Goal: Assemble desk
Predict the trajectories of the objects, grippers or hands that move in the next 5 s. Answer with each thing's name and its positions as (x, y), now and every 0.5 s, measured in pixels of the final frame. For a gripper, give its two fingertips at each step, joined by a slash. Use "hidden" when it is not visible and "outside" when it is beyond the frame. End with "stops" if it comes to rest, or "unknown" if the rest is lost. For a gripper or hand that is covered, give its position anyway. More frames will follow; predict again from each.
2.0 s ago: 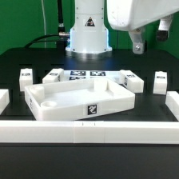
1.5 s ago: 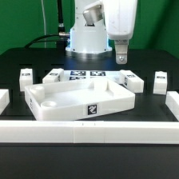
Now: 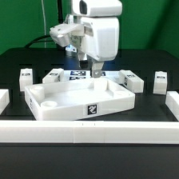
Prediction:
white desk top: (78, 99) (78, 99) (78, 99) (77, 100) (79, 101) (90, 105) (108, 110) (120, 110) (125, 111) (128, 111) (128, 111)
gripper: (94, 76)/(83, 69) (84, 87)/(75, 78) (81, 93)/(76, 84) (78, 89)/(78, 88) (78, 89)/(78, 88) (94, 94)/(94, 93) (118, 100)/(118, 98) (124, 100)/(124, 99) (131, 100)/(130, 99) (131, 104)/(129, 95) (142, 80)/(143, 70)

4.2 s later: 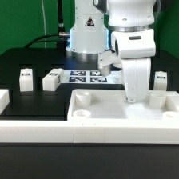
gripper: (131, 101)/(130, 98) (132, 95)/(131, 85) (143, 80)/(143, 70) (138, 79)/(144, 69) (140, 75)/(160, 68) (138, 73)/(165, 69) (144, 74)/(173, 73) (144, 75)/(173, 74) (146, 73)/(175, 71) (146, 74)/(173, 72) (149, 81)/(176, 79)

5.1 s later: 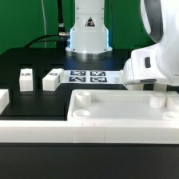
white desk leg: (160, 83) (160, 83) (161, 82) (162, 80) (161, 68) (160, 60) (163, 56) (166, 54) (168, 53) (169, 54) (171, 59)
gripper: (150, 82)/(176, 80) (150, 86)/(177, 84) (155, 86)/(172, 85) (158, 85)/(169, 84) (155, 61)/(168, 60) (158, 65)/(171, 63) (160, 55)/(174, 52) (161, 47)/(176, 44) (165, 40)/outside (161, 30)/(177, 28) (163, 36)/outside

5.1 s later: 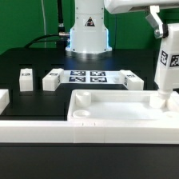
white desk leg: (171, 60) (173, 65) (177, 76) (177, 81) (177, 84) (177, 86) stops
gripper: (165, 36)/outside (166, 40)/outside (172, 51)/outside (172, 55)/outside (174, 61)/outside (174, 62)/outside (174, 62)/outside (163, 60)/outside (162, 50)/outside (166, 56)/outside (166, 60)/outside

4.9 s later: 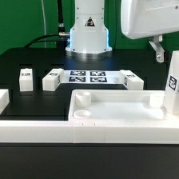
white desk leg: (177, 86) (177, 86) (177, 86) (177, 86) (177, 86) (177, 86) (177, 85) (177, 85) (176, 84) (176, 83) (177, 83)
gripper: (165, 61)/outside (167, 60)/outside (160, 61)/outside (155, 63)/outside (160, 66)/outside (171, 69)/outside (175, 69)/outside (168, 67)/outside (167, 66)/outside (170, 65)/outside outside

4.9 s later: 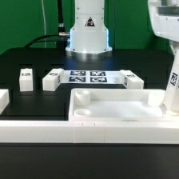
white desk leg: (177, 83) (177, 85) (177, 85) (177, 85) (177, 85) (177, 83) (173, 85) stops
gripper: outside outside (174, 65)/outside (170, 66)/outside (174, 69)/outside (174, 68)/outside (161, 72)/outside (162, 71)/outside (168, 71)/outside (171, 71)/outside (163, 69)/outside

